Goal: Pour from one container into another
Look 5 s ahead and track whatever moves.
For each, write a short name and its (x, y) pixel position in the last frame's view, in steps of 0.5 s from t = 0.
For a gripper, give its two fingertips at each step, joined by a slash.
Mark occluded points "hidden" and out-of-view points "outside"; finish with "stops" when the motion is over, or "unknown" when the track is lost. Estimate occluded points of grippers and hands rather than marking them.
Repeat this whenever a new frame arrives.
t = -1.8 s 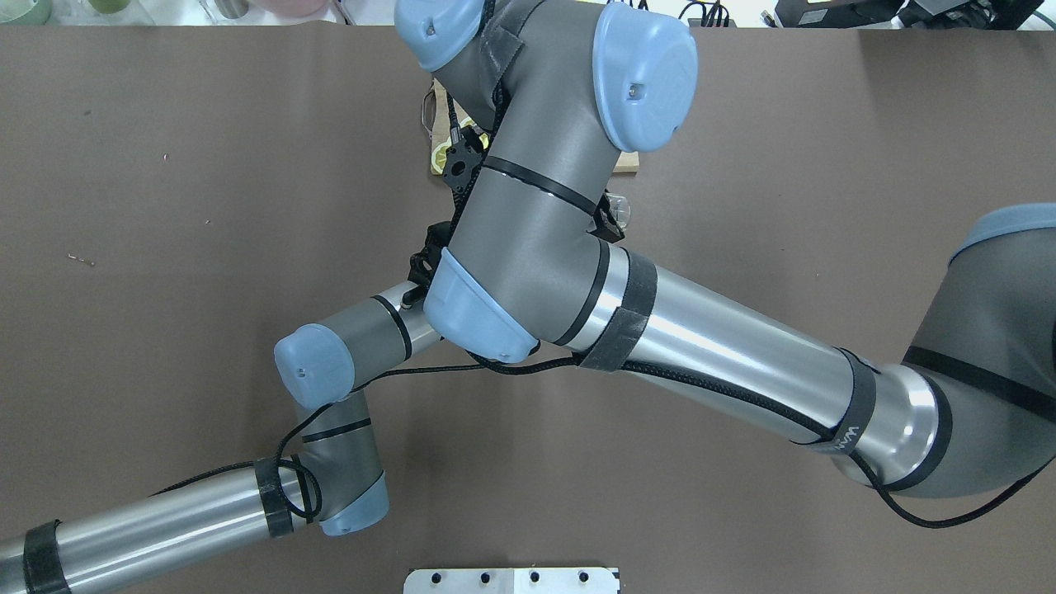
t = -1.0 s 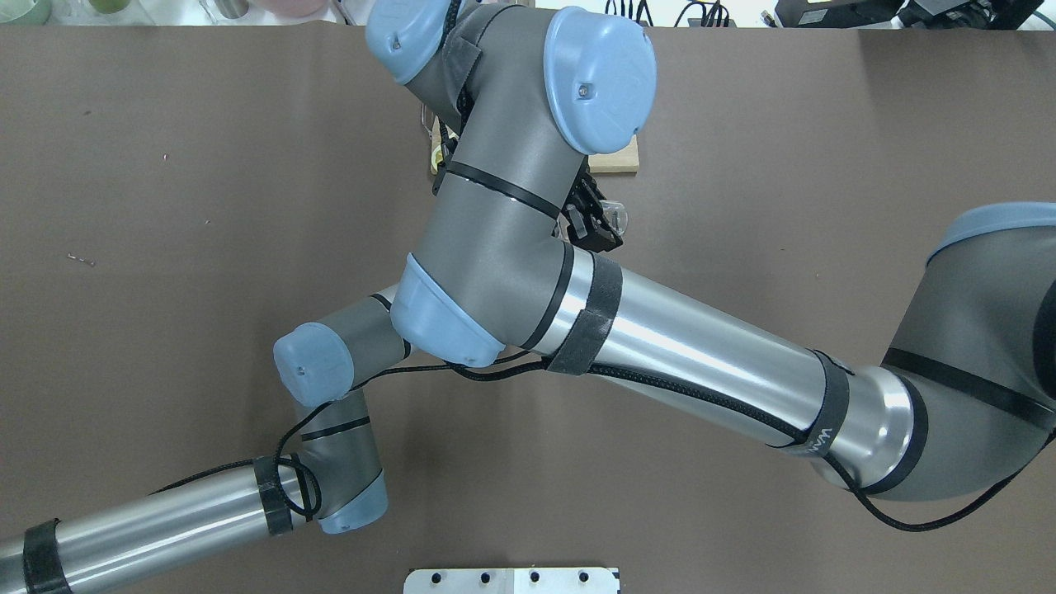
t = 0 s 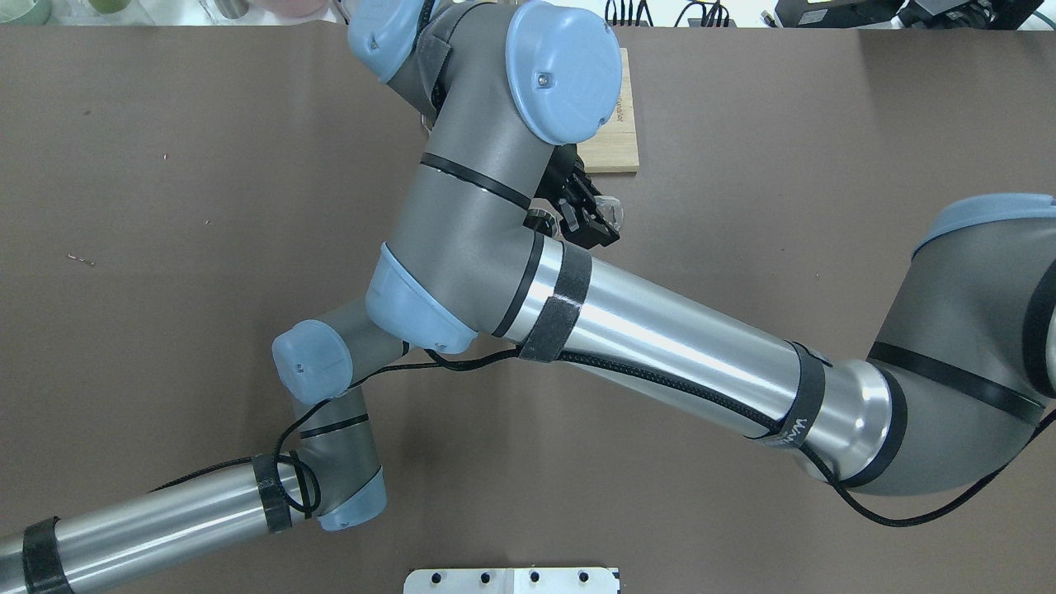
steel jigger: (535, 234) (535, 233) (533, 233) (530, 233) hidden hidden (530, 233) (518, 215) (496, 170) (447, 134) (393, 120)
small clear glass cup: (587, 214) (592, 217) (589, 215) (583, 207) (589, 184) hidden hidden (804, 119) (838, 133) (859, 146) (864, 158)
robot's left gripper: (538, 240)/(547, 251) (537, 239)/(546, 250) (536, 237)/(546, 249) (535, 236)/(545, 248) (534, 235)/(544, 247) (533, 234)/(543, 245) (532, 235)/(542, 246) (522, 221)/(532, 232) (500, 168)/(510, 179) (456, 131)/(466, 141) (401, 117)/(412, 128)
robot's right gripper: (612, 241)/(600, 211) (615, 245)/(604, 215) (612, 246)/(601, 215) (594, 238)/(585, 207) (596, 213)/(588, 183) (610, 184)/(603, 153) (684, 164)/(677, 133) (782, 155)/(774, 124) (831, 173)/(820, 142) (848, 175)/(839, 144) (846, 181)/(842, 151)

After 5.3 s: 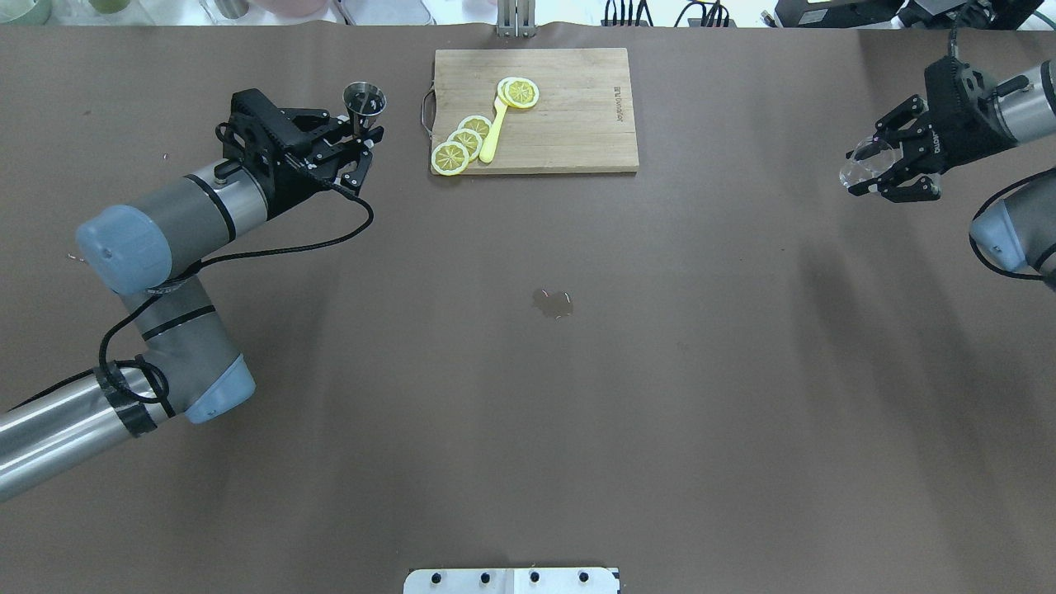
steel jigger: (365, 119) (335, 122) (291, 118) (235, 112) (198, 125) (172, 139) (153, 149) (148, 161) (140, 172) (137, 181) (142, 193)
small clear glass cup: (868, 167) (846, 178) (802, 199) (757, 224) (743, 230) stops
robot's left gripper: (372, 120)/(383, 131) (346, 119)/(358, 130) (310, 121)/(322, 132) (243, 105)/(256, 111) (211, 119)/(226, 123) (178, 132)/(193, 133) (157, 142)/(172, 141) (152, 152)/(167, 149) (140, 161)/(155, 158) (138, 169)/(153, 165) (143, 183)/(158, 179)
robot's right gripper: (850, 190)/(847, 161) (839, 195)/(841, 168) (777, 223)/(783, 197) (739, 237)/(745, 211) (729, 244)/(736, 218) (726, 242)/(733, 216) (730, 250)/(744, 203) (738, 231)/(752, 183) (735, 212)/(750, 166) (759, 176)/(774, 133) (827, 150)/(846, 114)

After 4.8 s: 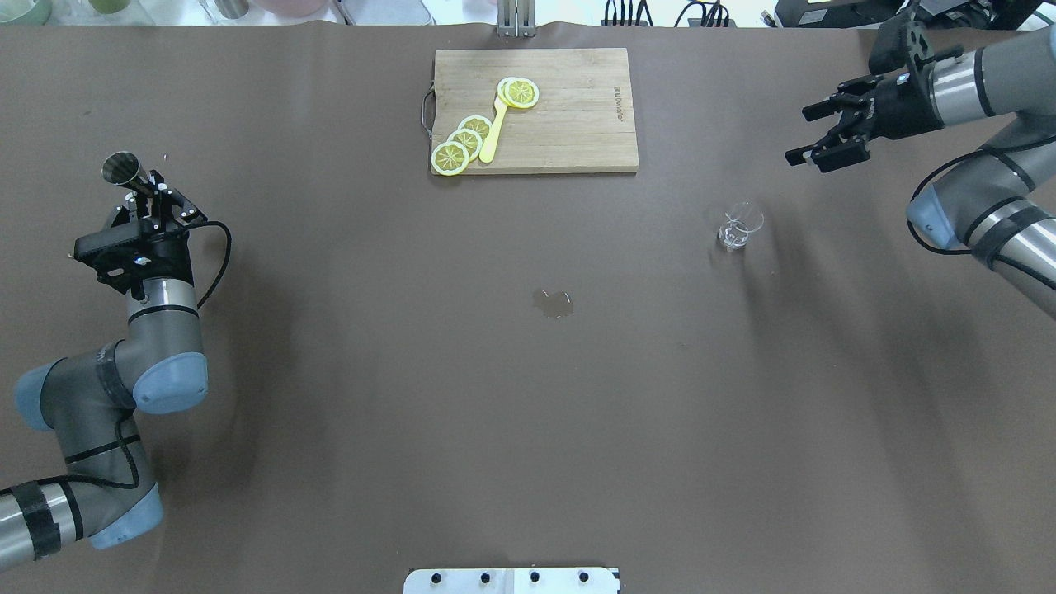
steel jigger: (142, 188) (142, 198) (145, 207) (151, 215) (153, 218) (153, 218) (161, 219) stops
robot's left gripper: (142, 177)/(156, 173) (139, 187)/(154, 183) (142, 193)/(156, 189) (148, 203)/(162, 198) (150, 204)/(164, 200) (150, 205)/(164, 201) (149, 205)/(166, 200) (131, 217)/(185, 201) (127, 225)/(188, 207) (118, 231)/(181, 214) (112, 231)/(176, 213)
robot's right gripper: (788, 158)/(805, 118) (862, 146)/(883, 119) (902, 131)/(926, 118) (949, 79)/(988, 72) (994, 67)/(1047, 66) (1036, 82)/outside outside outside outside stops

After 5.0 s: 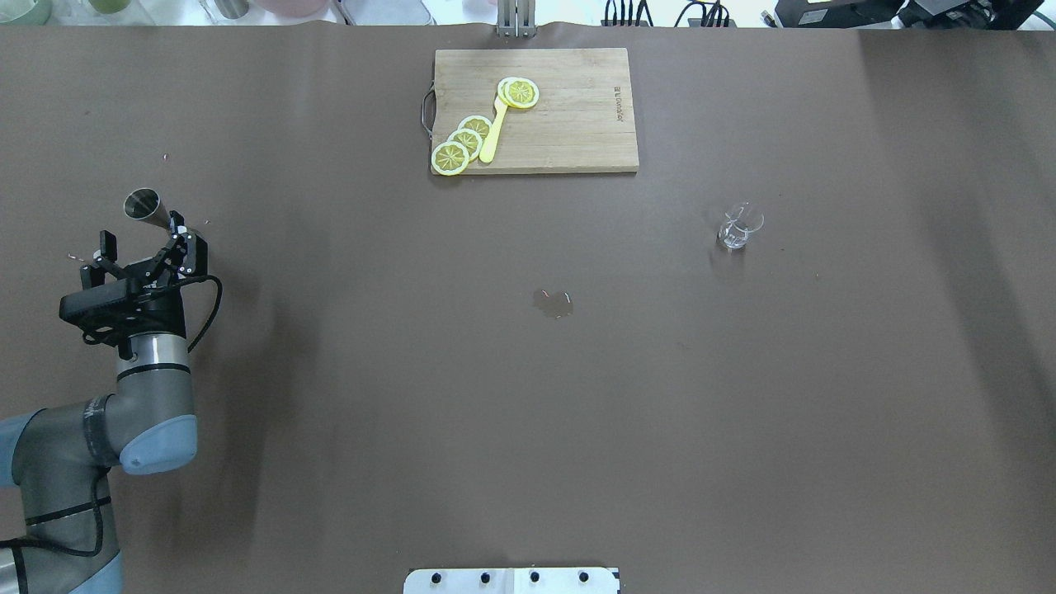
robot's left gripper: (111, 231)/(175, 214) (93, 237)/(162, 222) (93, 216)/(170, 201) (124, 191)/(208, 181) (150, 113)/(236, 113) (164, 44)/(246, 61) (118, 22)/(190, 35) (30, 47)/(94, 70) outside/(9, 125) outside outside

